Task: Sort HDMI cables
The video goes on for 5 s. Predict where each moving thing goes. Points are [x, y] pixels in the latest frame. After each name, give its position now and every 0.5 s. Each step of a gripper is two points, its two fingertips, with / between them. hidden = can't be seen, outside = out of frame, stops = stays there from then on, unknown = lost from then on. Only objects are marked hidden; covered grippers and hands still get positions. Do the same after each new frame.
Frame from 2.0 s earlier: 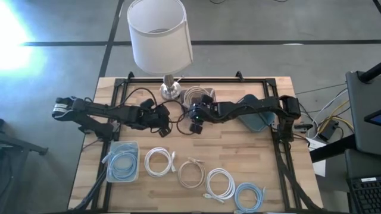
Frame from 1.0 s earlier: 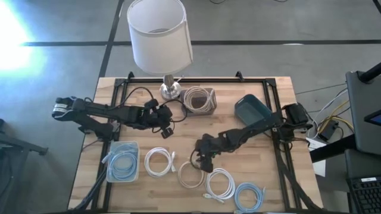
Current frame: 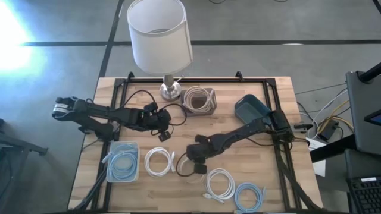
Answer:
beige coiled cable: [192, 170] [194, 156] [194, 155] [195, 154] [197, 154] [195, 152] [194, 122] [196, 99] stops
robot's right gripper: [194, 158]/[194, 156] [200, 134]/[200, 133] [201, 138]/[201, 138] [201, 149]/[203, 146] [205, 148]/[208, 145] [202, 146]/[202, 145] [201, 107]/[201, 107] [206, 90]/[206, 90] stops

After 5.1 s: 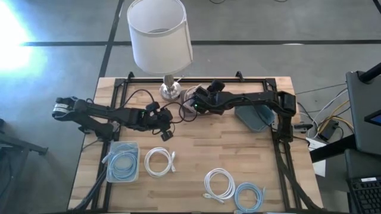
white coiled cable: [220, 185] [220, 185] [220, 185] [220, 185] [220, 185] [219, 185] [219, 177] [225, 139] [236, 119] [249, 109] [253, 104]
robot's right gripper: [205, 93]/[208, 89] [211, 111]/[214, 107] [221, 157]/[222, 152] [224, 176]/[225, 172] [225, 176]/[227, 172] [225, 175]/[226, 172] [218, 169]/[218, 169] [229, 129]/[229, 129] [245, 110]/[245, 109] [264, 106]/[264, 106] [265, 105]/[266, 105]

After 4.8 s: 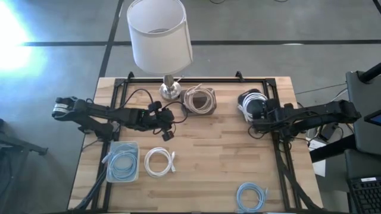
white coiled cable: [255, 108] [251, 98] [260, 93] [261, 98] [260, 105] [259, 109] stops
white coiled cable: [159, 162] [159, 162] [159, 162] [159, 162] [159, 162] [159, 162] [159, 164] [159, 166] [159, 170] [159, 172] [159, 174]
robot's left gripper: [172, 116]/[174, 120] [173, 116]/[174, 120] [173, 116]/[174, 120] [172, 116]/[174, 120] [172, 117]/[173, 121] [173, 134]/[173, 138] [162, 146]/[161, 150] [163, 152]/[162, 155] [164, 150]/[163, 154] [165, 157]/[165, 160] [164, 159]/[164, 163]
robot's right gripper: [267, 106]/[268, 106] [264, 96]/[264, 96] [271, 93]/[272, 93] [271, 98]/[272, 98] [268, 100]/[271, 99] [263, 99]/[268, 98] [252, 99]/[257, 98] [222, 104]/[225, 101] [213, 116]/[216, 113] [203, 121]/[206, 119] [203, 121]/[205, 119]

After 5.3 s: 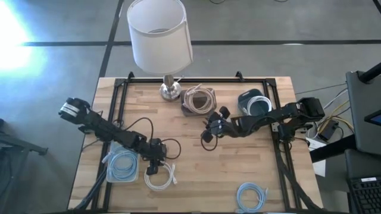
white coiled cable: [160, 175] [162, 176] [173, 160] [177, 157] [178, 156] [180, 155] [187, 149] [206, 131] [230, 119] [254, 106] [259, 105]
robot's left gripper: [165, 161]/[165, 165] [167, 162]/[167, 165] [175, 146]/[175, 147] [177, 143]/[177, 144] [177, 143]/[177, 143] [177, 143]/[177, 144] [176, 140]/[177, 146] stops
robot's right gripper: [203, 121]/[205, 119] [194, 130]/[195, 127] [183, 144]/[183, 141] [178, 145]/[179, 141] [179, 143]/[179, 142] [180, 142]/[180, 142] [183, 141]/[183, 141] [212, 120]/[212, 119] [242, 101]/[242, 101] [264, 100]/[264, 100] [270, 103]/[271, 103]

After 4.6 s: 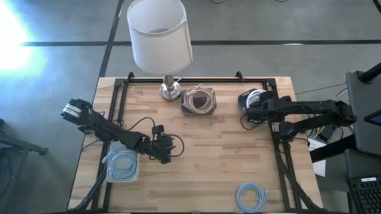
blue coiled cable: [251, 198] [251, 198] [251, 198] [251, 198] [251, 198] [251, 198] [252, 198] [252, 199] [248, 197] [224, 186] [205, 156]
robot's left gripper: [175, 140]/[176, 145] [175, 139]/[176, 145] [175, 138]/[177, 144] [177, 135]/[179, 141] [186, 127]/[187, 133] [193, 115]/[196, 122] [194, 115]/[196, 121] [193, 117]/[195, 123] [192, 117]/[195, 124] [192, 119]/[195, 125] [189, 133]/[191, 138]
robot's right gripper: [268, 100]/[268, 100] [269, 104]/[270, 103] [263, 102]/[268, 101] [240, 123]/[244, 120] [237, 166]/[239, 161] [244, 189]/[246, 184] [248, 186]/[249, 181] [249, 187]/[249, 183] [245, 185]/[246, 181] [220, 172]/[220, 172] [206, 142]/[206, 141]

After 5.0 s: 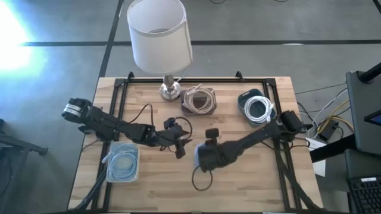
blue coiled cable: [205, 156] [195, 147] [188, 143] [180, 139] [169, 141] [150, 156] [130, 170] [121, 171] [121, 162] [117, 166] [120, 165]
robot's left gripper: [189, 131]/[192, 137] [192, 138]/[194, 143] [190, 138]/[192, 140] [184, 135]/[184, 136] [165, 129]/[165, 129] [140, 145]/[140, 146] [120, 165]/[120, 165] [117, 165]/[117, 165] [117, 153]/[117, 154] [113, 159]/[114, 160] [118, 156]/[119, 156]
robot's right gripper: [206, 144]/[206, 143] [197, 136]/[197, 135] [197, 137]/[197, 135] [194, 140]/[194, 135] [193, 134]/[194, 129] [195, 134]/[196, 129] [195, 134]/[196, 129] [195, 132]/[196, 127] stops

